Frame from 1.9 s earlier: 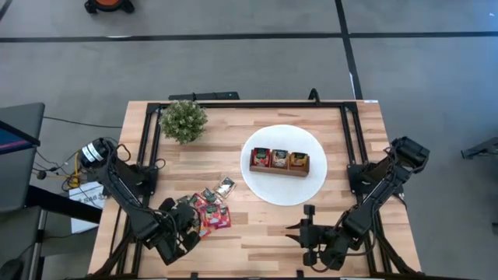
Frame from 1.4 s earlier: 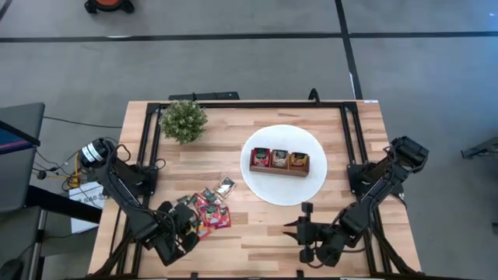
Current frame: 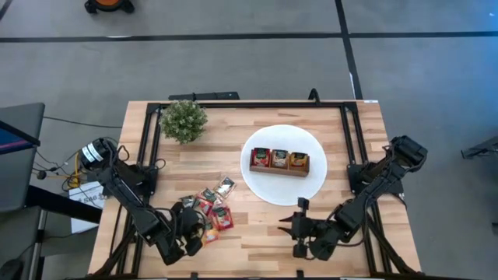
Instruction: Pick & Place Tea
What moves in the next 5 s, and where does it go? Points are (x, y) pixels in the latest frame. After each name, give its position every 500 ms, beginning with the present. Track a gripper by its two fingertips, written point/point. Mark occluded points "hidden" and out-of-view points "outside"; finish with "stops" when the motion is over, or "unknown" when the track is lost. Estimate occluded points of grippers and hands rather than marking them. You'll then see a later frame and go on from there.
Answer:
yellow tea packet: (209, 234) (212, 223) (215, 228) (228, 222) (272, 187) (298, 163) stops
red tea packet: (223, 217) (246, 212) stops
robot's left gripper: (203, 226)/(203, 226) (212, 229)/(212, 229) (213, 229)/(213, 229) (214, 228)/(214, 228) (212, 221)/(214, 227) (223, 220)/(226, 226) stops
robot's right gripper: (279, 227)/(279, 222) (248, 235)/(248, 228) (224, 241)/(222, 228) (223, 229)/(223, 229) (277, 188)/(277, 188) (304, 160)/(304, 160) (300, 160)/(300, 160) (301, 157)/(303, 151) (300, 159)/(303, 152) (300, 157)/(300, 157) (301, 161)/(301, 161)

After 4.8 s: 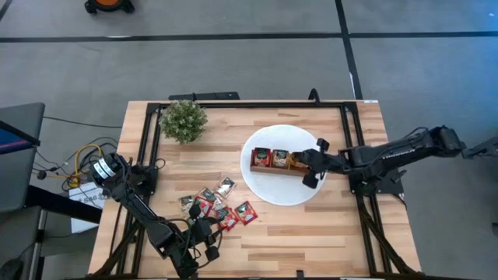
red tea packet: (226, 218) (226, 218) (226, 218) (226, 218) (228, 219) (236, 217) (247, 209) (261, 167) (264, 157) stops
robot's left gripper: (224, 220)/(227, 226) (224, 220)/(227, 226) (221, 223)/(223, 229) (198, 218)/(201, 225) (216, 215)/(221, 221) (225, 218)/(226, 220) (241, 212)/(241, 212) (256, 164)/(256, 164) (258, 156)/(258, 156) (256, 156)/(256, 156) (255, 146)/(255, 150)
robot's right gripper: (300, 161)/(300, 161) (301, 159)/(303, 155) (294, 177)/(295, 171) (278, 227)/(278, 225) (276, 231)/(276, 230) (276, 230)/(276, 229) (287, 231)/(287, 230) (291, 236)/(291, 235) stops

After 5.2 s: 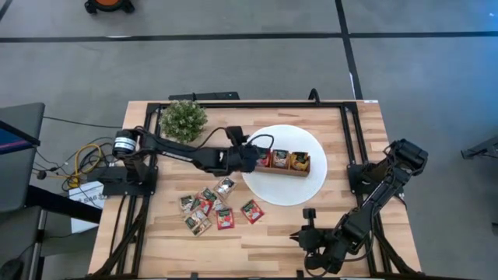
robot's left gripper: (249, 136)/(251, 142) (239, 172)/(241, 178) (241, 202)/(243, 208) (245, 206)/(249, 212) (250, 214)/(252, 219) (252, 217)/(253, 218) (249, 223)/(249, 223) (246, 218)/(246, 218) (247, 217)/(247, 217) (242, 212)/(242, 212) (249, 203)/(253, 211)
robot's right gripper: (291, 237)/(291, 236) (289, 237)/(289, 236) (274, 227)/(274, 223) (265, 230)/(266, 222) (259, 223)/(259, 223) (261, 227)/(261, 227) (263, 219)/(265, 211) (256, 218)/(259, 208) (257, 221)/(258, 215) (262, 214)/(262, 213) (264, 209)/(264, 209)

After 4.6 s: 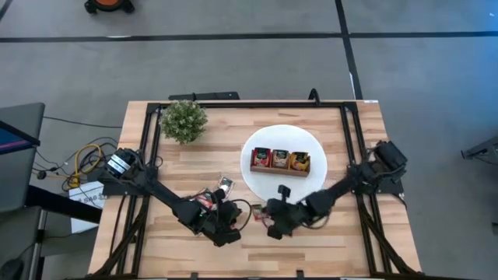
red tea packet: (259, 212) (259, 212) (259, 211) (260, 211) (262, 211) (264, 212) (262, 167) (262, 158) (260, 160) stops
robot's left gripper: (242, 210)/(242, 211) (251, 206)/(255, 216) (256, 208)/(258, 214) (254, 214)/(254, 214) (254, 218)/(254, 218) (249, 215)/(250, 218) (234, 207)/(236, 215) stops
robot's right gripper: (263, 210)/(263, 210) (264, 209)/(264, 209) (262, 211)/(262, 211) (267, 218)/(269, 209) (260, 222)/(260, 215) (264, 210)/(264, 210) (266, 167)/(266, 167) (264, 158)/(264, 158) (262, 159)/(262, 159) (262, 166)/(263, 163) (264, 167)/(266, 156)

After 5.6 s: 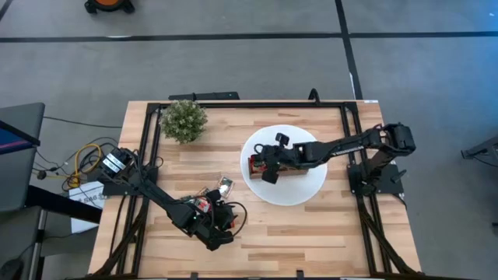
red tea packet: (225, 219) (225, 219) (225, 219) (225, 219) (225, 219) (234, 222) (243, 227) (246, 229) stops
red tea packet: (203, 206) (203, 206) (203, 206) hidden (203, 208) (217, 209) (226, 212) stops
beige tea packet: hidden hidden hidden hidden hidden (220, 226) (225, 226) (228, 225) (232, 222) (238, 219) (266, 209)
robot's left gripper: (235, 207)/(237, 215) (235, 207)/(237, 215) (235, 207)/(237, 215) (213, 197)/(217, 204) (181, 200)/(185, 205) (195, 213)/(198, 220) (237, 221)/(238, 227) (217, 232)/(218, 237) (220, 229)/(221, 232) (219, 224)/(221, 228) (234, 215)/(237, 224)
robot's right gripper: (262, 157)/(262, 157) (264, 160)/(264, 160) (264, 156)/(264, 156) (274, 216)/(274, 216) (279, 224)/(279, 224) (278, 224)/(278, 224) (270, 223)/(270, 223) (237, 233)/(239, 225) (233, 227)/(235, 222) (240, 221)/(240, 221) (273, 212)/(273, 212)

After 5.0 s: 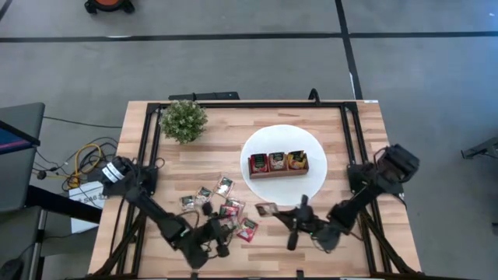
beige tea packet: (266, 209) (272, 214) (272, 214) (266, 215) (260, 216) (254, 217) (278, 203) (282, 204) (277, 207) (277, 207) (272, 201)
robot's left gripper: (234, 215)/(237, 224) (264, 212)/(265, 222) (266, 215)/(267, 218) (254, 211)/(254, 211) (252, 212)/(252, 212) (252, 212)/(252, 212) (251, 208)/(252, 215) (266, 204)/(266, 213) (270, 205)/(270, 214) (270, 206)/(270, 206) (265, 200)/(265, 200)
robot's right gripper: (273, 212)/(273, 212) (280, 217)/(280, 217) (279, 217)/(279, 216) (286, 223)/(287, 215) (263, 216)/(263, 206) (258, 212)/(258, 212) (285, 201)/(285, 201) (287, 203)/(287, 203) (282, 207)/(282, 207) (282, 207)/(282, 207) (289, 202)/(291, 195)

